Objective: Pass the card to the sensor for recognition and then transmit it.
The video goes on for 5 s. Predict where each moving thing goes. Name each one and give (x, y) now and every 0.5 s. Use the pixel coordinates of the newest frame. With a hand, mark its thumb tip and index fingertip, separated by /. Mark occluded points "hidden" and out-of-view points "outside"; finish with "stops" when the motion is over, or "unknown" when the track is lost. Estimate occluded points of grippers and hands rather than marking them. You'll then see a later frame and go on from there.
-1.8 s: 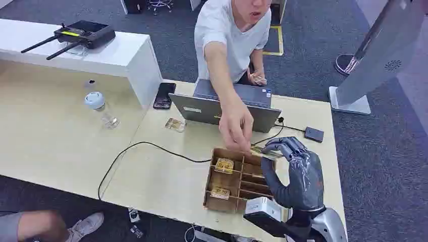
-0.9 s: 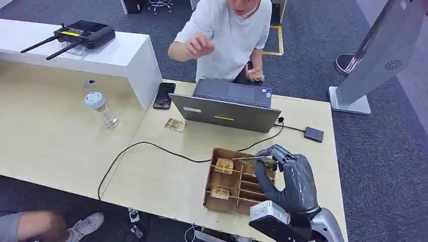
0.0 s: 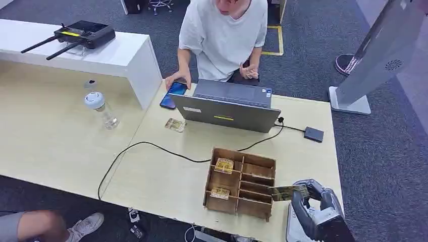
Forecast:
dark green and yellow card: (288, 193) (291, 203) (293, 211) (295, 214) (300, 214) (307, 217) (312, 222) (309, 223) (308, 223) (307, 222) (313, 207)
gray robot hand: (296, 193)/(293, 185) (298, 204)/(295, 196) (299, 212)/(297, 203) (301, 215)/(299, 207) (306, 216)/(305, 207) (314, 218)/(313, 209) (319, 222)/(320, 211) (317, 223)/(321, 213) (316, 222)/(320, 212) (315, 221)/(320, 211) (319, 209)/(319, 200)
human hand on the left: (189, 88)/(167, 89) (181, 85)/(167, 91) (179, 83)/(166, 91) (174, 87)/(165, 96) (168, 90)/(162, 98) (166, 89)/(160, 97) stops

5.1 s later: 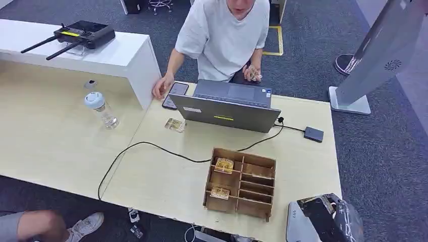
dark green and yellow card: (314, 205) (313, 195) (308, 175) (300, 147) (292, 119) (266, 94) (231, 38) (231, 67) (225, 68) (222, 67) (222, 62)
gray robot hand: (320, 207)/(319, 198) (320, 197)/(319, 187) (314, 177)/(313, 168) (304, 149)/(303, 140) (294, 121)/(292, 112) (270, 115)/(276, 94) (254, 142)/(286, 85) (257, 174)/(290, 116) (251, 183)/(276, 133) (246, 194)/(264, 148) (245, 197)/(257, 154)
human hand on the left: (165, 89)/(159, 98) (165, 86)/(159, 93) (186, 89)/(183, 97) (226, 98)/(228, 109) (266, 107)/(273, 121) (255, 91)/(261, 100) (230, 43)/(226, 36) (226, 64)/(224, 69) (224, 64)/(220, 69) (222, 64)/(221, 70) (223, 60)/(223, 67)
human hand on the right: (245, 66)/(248, 79) (244, 65)/(248, 79) (245, 64)/(248, 80) (247, 65)/(250, 81) (248, 65)/(252, 82) (246, 64)/(250, 80) (235, 65)/(238, 75) (233, 63)/(226, 72) (228, 66)/(222, 72) (223, 64)/(218, 72) (225, 62)/(217, 71)

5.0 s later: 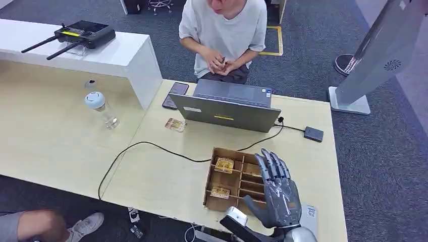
dark green and yellow card: (222, 61) (225, 55) (227, 61) (230, 60) (231, 63) (231, 64) (231, 65) (232, 66) (232, 68) (232, 69) (234, 72)
thin printed card: (258, 176) (258, 176) (258, 176) (258, 176) (258, 176) (259, 178) (262, 181) (267, 177) (273, 171) (278, 166) (288, 165)
gray robot hand: (245, 197)/(256, 154) (248, 197)/(255, 156) (250, 198)/(256, 158) (252, 196)/(257, 159) (254, 194)/(258, 161) (255, 193)/(259, 163) (258, 187)/(259, 173) (262, 179)/(262, 171) (267, 172)/(266, 164) (271, 164)/(270, 158) (279, 163)/(278, 156)
human hand on the left: (223, 60)/(223, 67) (223, 51)/(225, 47) (229, 59)/(230, 64) (230, 58)/(232, 57) (232, 60)/(233, 66) (232, 58)/(234, 69) (232, 57)/(234, 68) (233, 57)/(232, 68) (233, 57)/(231, 68) (234, 57)/(230, 69) (239, 66)/(235, 75)
human hand on the right: (225, 62)/(217, 71) (227, 59)/(218, 69) (230, 60)/(222, 71) (233, 62)/(225, 72) (234, 63)/(226, 73) (235, 63)/(228, 74) (236, 63)/(229, 75) (236, 64)/(229, 75) (236, 65)/(229, 76) stops

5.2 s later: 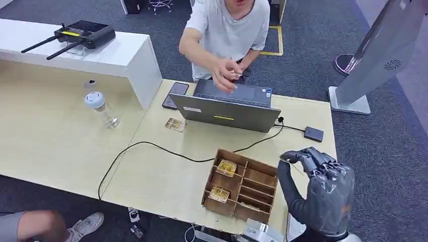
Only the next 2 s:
dark green and yellow card: (235, 73) (241, 72) (247, 76) stops
thin printed card: (292, 166) (296, 161) (276, 137) (257, 110) (245, 94)
gray robot hand: (283, 163)/(282, 156) (291, 163)/(289, 156) (276, 142)/(274, 134) (251, 139)/(261, 108) (237, 137)/(253, 92)
human hand on the left: (241, 71)/(237, 78) (264, 94)/(261, 106) (279, 106)/(271, 136) (258, 96)/(260, 115) (245, 91)/(253, 102)
human hand on the right: (237, 68)/(233, 78) (240, 68)/(238, 78) (241, 68)/(245, 81) stops

